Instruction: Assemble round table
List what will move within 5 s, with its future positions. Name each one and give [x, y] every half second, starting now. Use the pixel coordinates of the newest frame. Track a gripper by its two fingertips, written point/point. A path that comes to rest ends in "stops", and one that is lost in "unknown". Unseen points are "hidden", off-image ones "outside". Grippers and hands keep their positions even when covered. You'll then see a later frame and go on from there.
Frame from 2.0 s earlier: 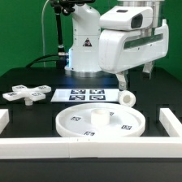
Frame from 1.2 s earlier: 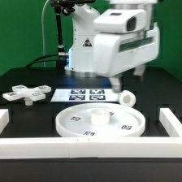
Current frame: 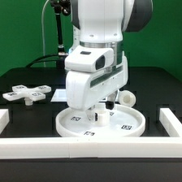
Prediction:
white round tabletop: [100, 121] [101, 120] [102, 120] [113, 121] [120, 122] [120, 123] stops
gripper: [94, 121]/[108, 110] [95, 122]/[106, 113] [96, 121]/[105, 114] [109, 121]/[117, 114] [115, 123]/[123, 116] [114, 124]/[122, 116] [112, 116]/[125, 106] [108, 91]/[126, 85] [112, 87]/[132, 83] [106, 89]/[133, 87] [109, 89]/[136, 88]

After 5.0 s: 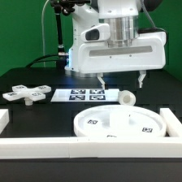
white cylindrical table leg: [126, 97] [126, 97] [126, 97] [126, 97] [126, 97] [125, 97] [125, 86] [127, 77] [128, 77] [129, 74] [124, 82]
gripper: [109, 89]/[136, 88] [111, 91]/[137, 89] [113, 92]/[139, 91] [113, 96]/[138, 96] [114, 101]/[138, 100] [118, 102]/[134, 101] [117, 88]/[133, 85] [119, 80]/[136, 77] [119, 69]/[137, 64] [121, 68]/[139, 64] [113, 77]/[132, 74]

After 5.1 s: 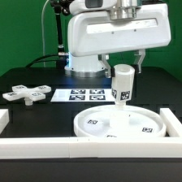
white cylindrical table leg: [123, 85] [119, 89] [120, 92] [120, 95] [120, 98] [118, 99] stops
gripper: [112, 77]/[131, 75] [110, 77]/[129, 76] [112, 81]/[130, 80] [113, 86]/[130, 84] [112, 88]/[130, 87] [107, 88]/[134, 86] [103, 78]/[132, 76] [104, 79]/[133, 76] [107, 88]/[135, 81] [104, 94]/[133, 87] [104, 94]/[131, 87]

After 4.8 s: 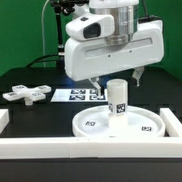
gripper: [103, 94]/[131, 87] [109, 93]/[126, 89] [109, 93]/[127, 89] [109, 91]/[128, 91] [113, 89]/[129, 93] [117, 89]/[128, 93] [122, 89]/[121, 94] [128, 88]/[121, 96] [126, 85]/[131, 93] [117, 87]/[135, 91] [106, 90]/[135, 89]

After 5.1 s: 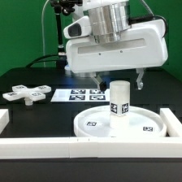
gripper: [106, 91]/[135, 89] [104, 93]/[135, 88] [108, 93]/[135, 86] [110, 95]/[129, 87] [119, 96]/[123, 88] [125, 98]/[117, 90] [122, 97]/[117, 92] [120, 97]/[118, 92] [116, 97]/[125, 92] [113, 97]/[128, 93] [110, 96]/[129, 95]

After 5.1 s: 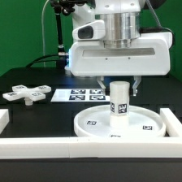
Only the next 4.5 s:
gripper: [110, 95]/[129, 95] [111, 95]/[129, 96] [116, 94]/[125, 98] [123, 92]/[122, 98] [121, 90]/[127, 99] [116, 92]/[135, 97] [107, 95]/[137, 95] [106, 97]/[137, 93] [108, 98]/[135, 92] [117, 100]/[133, 92]

